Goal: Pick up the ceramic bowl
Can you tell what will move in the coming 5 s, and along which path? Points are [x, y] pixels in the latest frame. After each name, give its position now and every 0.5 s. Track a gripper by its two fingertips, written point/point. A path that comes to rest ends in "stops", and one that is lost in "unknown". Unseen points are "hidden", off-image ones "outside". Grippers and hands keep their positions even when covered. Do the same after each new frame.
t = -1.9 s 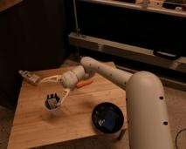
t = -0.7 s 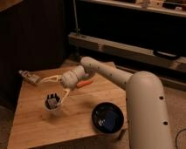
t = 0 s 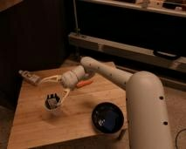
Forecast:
robot's right gripper: [54, 105]/[38, 85] [54, 105]/[38, 85] [65, 100]/[46, 81] [68, 99]/[47, 81] [71, 99]/[52, 82] [77, 98]/[57, 84] [82, 100]/[58, 88] [91, 107]/[66, 95] [106, 121]/[78, 109] [118, 133]/[93, 116] [118, 133]/[93, 116]

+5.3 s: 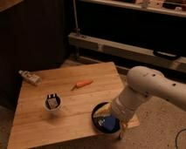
robot's right gripper: [118, 133]/[93, 116] [122, 120]/[100, 104] [143, 112]/[124, 95] [147, 110]/[132, 99] [136, 110]/[120, 100] [132, 114]/[114, 103] [132, 114]/[115, 103] [130, 110]/[113, 101] [132, 109]/[115, 100] [131, 110]/[119, 103] [130, 115]/[119, 110]

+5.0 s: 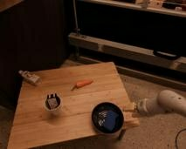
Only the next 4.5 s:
robot's right gripper: [130, 115]/[119, 110] [126, 119]/[114, 115] [124, 119]/[112, 116] [125, 119]/[113, 115] [125, 119]/[113, 115] [124, 119]/[112, 115] [124, 119]/[113, 115] [123, 119]/[116, 116] [123, 120]/[116, 117] [121, 119]/[119, 118]

